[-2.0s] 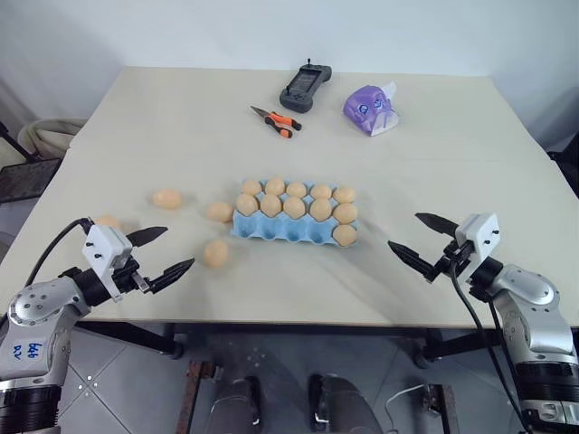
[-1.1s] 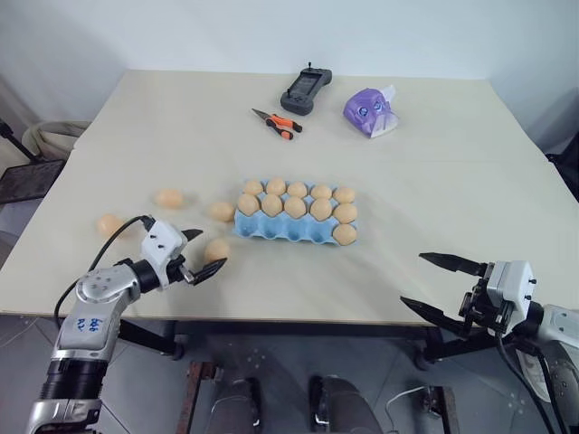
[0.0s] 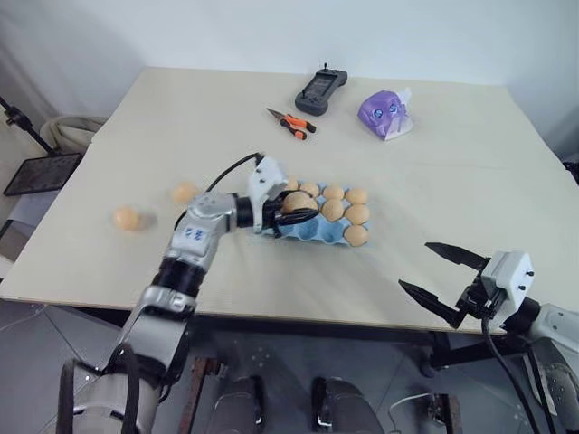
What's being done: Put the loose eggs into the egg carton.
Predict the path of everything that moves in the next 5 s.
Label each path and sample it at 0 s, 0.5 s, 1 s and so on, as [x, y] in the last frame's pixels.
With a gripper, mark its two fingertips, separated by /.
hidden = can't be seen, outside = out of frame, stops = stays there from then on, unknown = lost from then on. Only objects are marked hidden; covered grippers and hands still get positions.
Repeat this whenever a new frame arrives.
brown egg: [299, 204] [317, 216] [328, 231] [325, 231] [324, 231] [321, 231] [322, 231] [323, 231] [329, 231] [326, 231] [324, 231]
brown egg: hidden hidden hidden [229, 210] [228, 210] [225, 210] [226, 206] [225, 194] [279, 211] [296, 222] [299, 226]
brown egg: [185, 193] [182, 195] [182, 195] [178, 197] [176, 196] hidden [173, 197] hidden [185, 196] [179, 196] [176, 197]
brown egg: [127, 218] [124, 220] [123, 221] [118, 222] [117, 222] [113, 224] [114, 224] [115, 224] [126, 220] [122, 221] [118, 223]
left gripper: [308, 193]/[318, 212] [329, 194]/[339, 216] [333, 176]/[346, 210] [211, 182]/[233, 212] [141, 247]/[172, 269] [192, 207]/[220, 227] [218, 187]/[241, 204] [224, 179]/[241, 193] [286, 201]/[293, 219] [286, 197]/[299, 219] [235, 189]/[258, 219]
right gripper: [424, 244]/[398, 280] [425, 249]/[395, 284] [416, 247]/[387, 281] [390, 241]/[367, 277] [382, 238]/[363, 276] [391, 242]/[371, 278] [397, 243]/[374, 279] [400, 243]/[375, 277] [404, 242]/[377, 276] [408, 246]/[380, 280] [398, 241]/[373, 277]

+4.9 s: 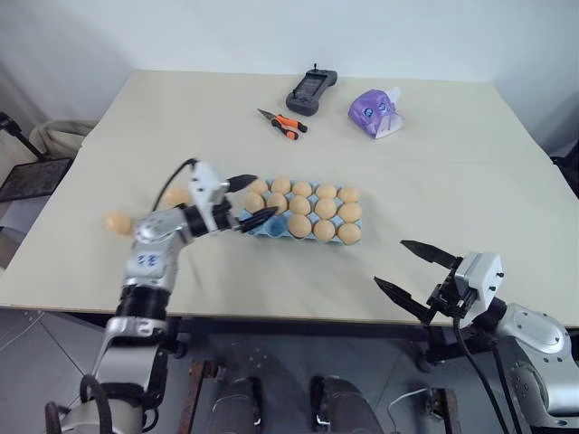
brown egg: [176, 197] [175, 197] [177, 196] [175, 197] [175, 196] [223, 185] [270, 215] [276, 224] stops
left gripper: [258, 176]/[279, 208] [142, 238]/[175, 261] [138, 222]/[173, 241] [156, 197]/[190, 202] [164, 188]/[193, 188] [223, 173]/[241, 184] [275, 198]/[287, 220] [228, 194]/[250, 222] [88, 246]/[131, 249] [64, 241]/[108, 234] [96, 215]/[134, 211]

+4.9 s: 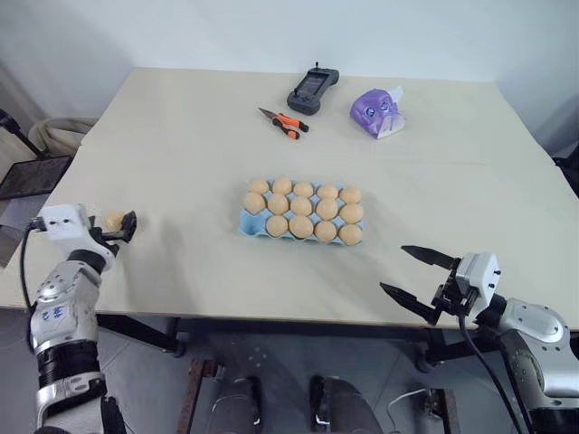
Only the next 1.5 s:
brown egg: [118, 222] [124, 217] [206, 210] [254, 218]
left gripper: [93, 215]/[133, 211] [109, 215]/[140, 212] [198, 202]/[222, 212] [252, 193]/[270, 216]
right gripper: [401, 247]/[379, 283] [402, 250]/[378, 285] [411, 252]/[384, 286] [416, 254]/[388, 287]

